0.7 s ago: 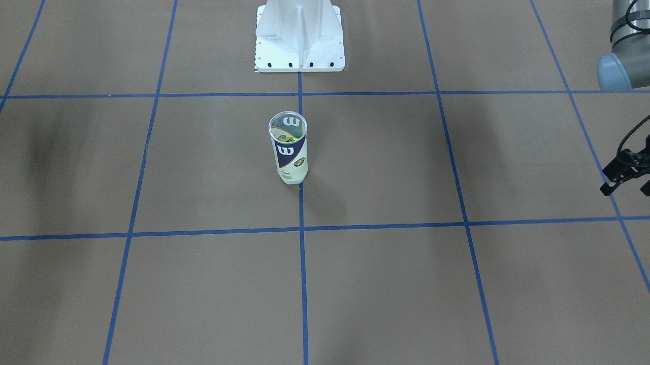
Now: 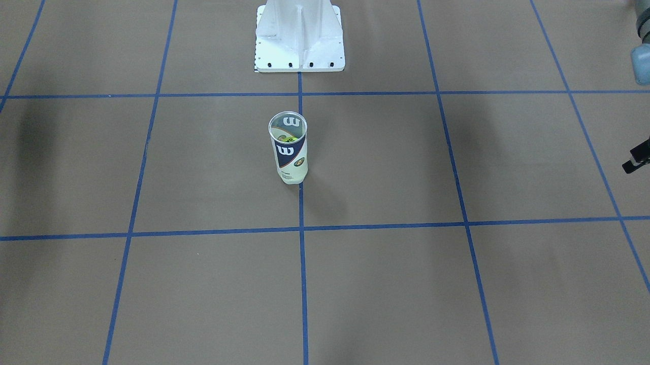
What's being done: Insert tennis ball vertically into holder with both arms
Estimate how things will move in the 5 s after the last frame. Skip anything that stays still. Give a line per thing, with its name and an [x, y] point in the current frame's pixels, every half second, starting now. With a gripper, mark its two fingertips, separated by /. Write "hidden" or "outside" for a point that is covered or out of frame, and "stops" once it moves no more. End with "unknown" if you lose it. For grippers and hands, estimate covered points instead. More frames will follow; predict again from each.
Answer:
robot's left gripper: outside/[626, 169] outside outside outside outside outside outside outside/[646, 126] outside/[647, 127] outside outside

